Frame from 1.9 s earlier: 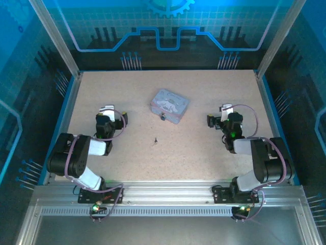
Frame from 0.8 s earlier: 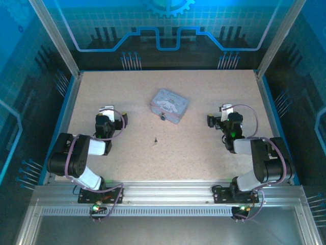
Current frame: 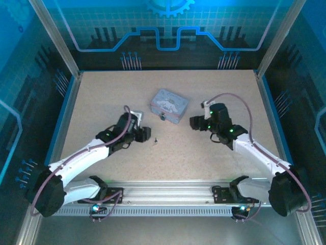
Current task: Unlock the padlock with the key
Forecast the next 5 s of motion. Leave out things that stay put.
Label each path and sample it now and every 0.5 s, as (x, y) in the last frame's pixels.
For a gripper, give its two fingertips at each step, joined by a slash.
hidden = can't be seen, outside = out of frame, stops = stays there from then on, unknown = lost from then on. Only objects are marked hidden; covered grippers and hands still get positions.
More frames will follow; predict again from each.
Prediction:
small metal key on ring: (155, 141) hidden hidden hidden hidden hidden hidden hidden hidden hidden (164, 144)
robot's left gripper: (138, 129)/(148, 131) (149, 143)/(154, 145) (154, 140)/(159, 141) (155, 139)/(159, 140) (155, 140)/(157, 141) (156, 141)/(156, 141) (155, 142)/(155, 142) (157, 141)/(157, 141) (160, 140)/(160, 140) (162, 141)/(162, 141) (163, 142)/(163, 142)
robot's right gripper: (193, 119)/(206, 116) (184, 138)/(196, 135) (182, 142)/(194, 140) (182, 142)/(194, 140) (182, 141)/(194, 139) (182, 140)/(194, 139) (180, 142)/(190, 140) (176, 142)/(184, 139) (164, 153)/(169, 146) (162, 147)/(165, 141) (163, 147)/(164, 144)

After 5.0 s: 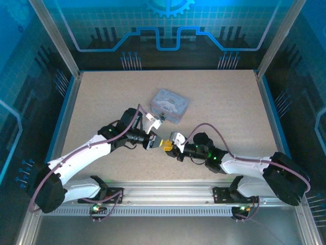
small metal key on ring: (164, 144) (164, 144) (165, 143) (167, 142) (168, 141) hidden (169, 141) (169, 138) (174, 135) (179, 132) (181, 130)
robot's left gripper: (163, 142)/(163, 142) (164, 142)/(164, 142) (164, 141)/(164, 141) (157, 137)/(162, 143) (163, 137)/(166, 144) (170, 141)/(170, 144) (170, 144)/(170, 144) (165, 140)/(165, 140) (173, 134)/(173, 134) (178, 132)/(178, 132) (179, 130)/(179, 130)
robot's right gripper: (163, 147)/(164, 144) (161, 146)/(162, 143) (164, 144)/(164, 144) (170, 141)/(170, 140) (171, 146)/(171, 146) (171, 147)/(171, 147) (172, 148)/(172, 148) (185, 127)/(192, 124) (183, 127)/(187, 131) (179, 124)/(182, 128) (178, 124)/(180, 127)

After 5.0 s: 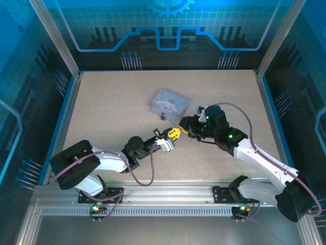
small metal key on ring: (181, 130) (182, 130) (182, 130) (177, 124) (167, 119) (165, 119) (164, 119) (164, 118) (164, 118) (160, 121) (158, 120)
robot's left gripper: (179, 130)/(179, 130) (181, 131)/(181, 131) (177, 133)/(181, 142) (164, 126)/(170, 137) (159, 128)/(164, 134) (160, 123)/(163, 125) (160, 116)/(161, 119) (162, 117)/(163, 118) (162, 118)/(162, 118) (158, 120)/(158, 120) (157, 120)/(157, 120)
robot's right gripper: (178, 124)/(180, 126) (181, 126)/(181, 126) (183, 121)/(183, 121) (175, 115)/(175, 115) (167, 108)/(167, 108) (164, 109)/(164, 109) (162, 110)/(162, 110) (160, 108)/(160, 107) (160, 107)/(160, 107) (158, 110)/(160, 109) (154, 109)/(154, 109)

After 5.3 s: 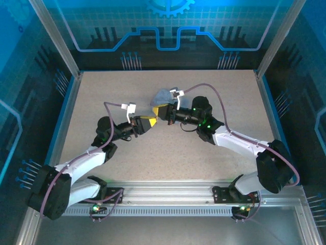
small metal key on ring: (157, 119) (158, 119) (157, 119) (157, 119) (150, 118) (138, 127) (135, 132) (135, 134) (136, 134) stops
robot's left gripper: (155, 119)/(156, 120) (155, 119)/(155, 120) (156, 119)/(156, 120) (156, 119)/(156, 119) (150, 120)/(150, 120) (134, 130)/(134, 130) (133, 135)/(133, 135) (133, 137)/(133, 137) (134, 137)/(134, 137) stops
robot's right gripper: (154, 109)/(154, 109) (154, 109)/(154, 109) (154, 109)/(154, 109) (153, 108)/(153, 108) (156, 110)/(162, 108) (153, 125)/(163, 124) (154, 122)/(163, 122) (160, 118)/(168, 119) (158, 116)/(165, 118) (167, 119)/(167, 119) (170, 125)/(170, 125)

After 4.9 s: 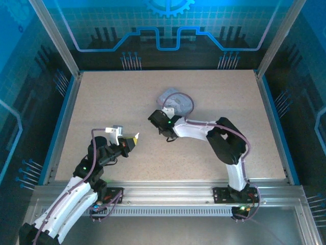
small metal key on ring: (137, 135) (138, 134) (139, 134) (139, 133) (137, 134) (138, 135) (139, 136) (139, 137) (139, 137) (140, 138) (145, 139)
blue cartoon tin box: (176, 105) (176, 105) (176, 105) (173, 106) (170, 117) (170, 120) stops
small metal padlock: hidden hidden (167, 116) (167, 117) (171, 130) hidden hidden hidden hidden hidden hidden
robot's left gripper: (135, 139)/(135, 139) (138, 137)/(138, 137) (138, 135)/(138, 135) (137, 135)/(137, 135) (136, 137)/(136, 137) (137, 138)/(137, 138) (138, 138)/(138, 138) (137, 139)/(137, 139) (137, 140)/(137, 140) (137, 140)/(137, 140) (143, 142)/(143, 142)
robot's right gripper: (170, 125)/(170, 125) (169, 112)/(170, 112) (176, 86)/(180, 87) (166, 90)/(170, 90) (155, 104)/(159, 103) (161, 100)/(169, 98) (167, 138)/(176, 134) (168, 137)/(175, 135) (168, 136)/(174, 135) (169, 135)/(173, 134) (167, 135)/(170, 134)

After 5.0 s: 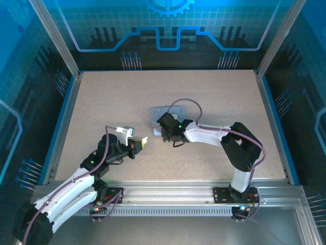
small metal key on ring: (145, 139) (154, 144) (161, 145) (164, 141) (167, 137) (167, 135) (167, 134) (167, 133) stops
robot's left gripper: (143, 142)/(143, 142) (154, 150)/(154, 150) (161, 146)/(162, 146) (166, 139)/(166, 139) (166, 138)/(166, 138) (165, 137)/(165, 137) (165, 137)/(165, 137) (164, 135)/(164, 135) stops
robot's right gripper: (167, 135)/(170, 134) (168, 132)/(170, 132) (170, 129)/(172, 129) (170, 129)/(172, 129) (171, 128)/(173, 129) stops

